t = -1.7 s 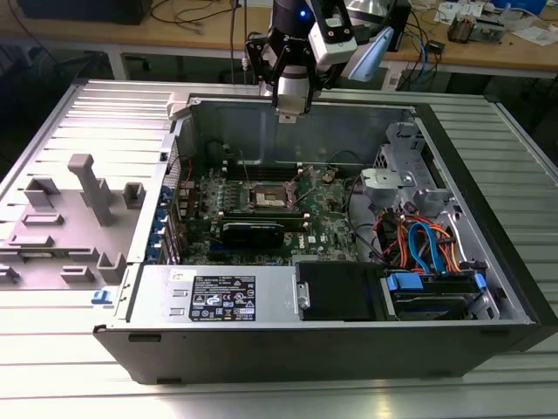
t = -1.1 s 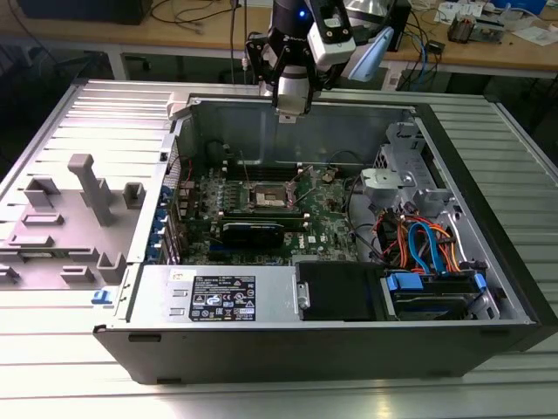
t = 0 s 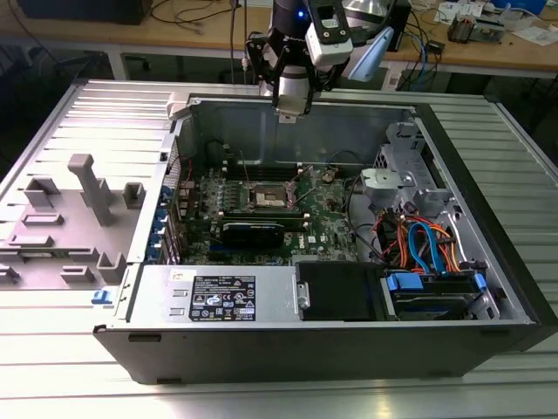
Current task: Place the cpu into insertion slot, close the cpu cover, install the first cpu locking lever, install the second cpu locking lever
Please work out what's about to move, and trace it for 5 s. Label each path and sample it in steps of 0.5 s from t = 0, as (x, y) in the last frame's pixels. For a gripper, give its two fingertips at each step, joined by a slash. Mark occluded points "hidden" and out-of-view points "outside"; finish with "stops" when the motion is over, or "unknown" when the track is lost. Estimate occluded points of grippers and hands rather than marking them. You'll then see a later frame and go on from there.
gripper: (305, 108)/(277, 103) (305, 109)/(277, 105) (306, 112)/(277, 107) (306, 116)/(278, 110) stops

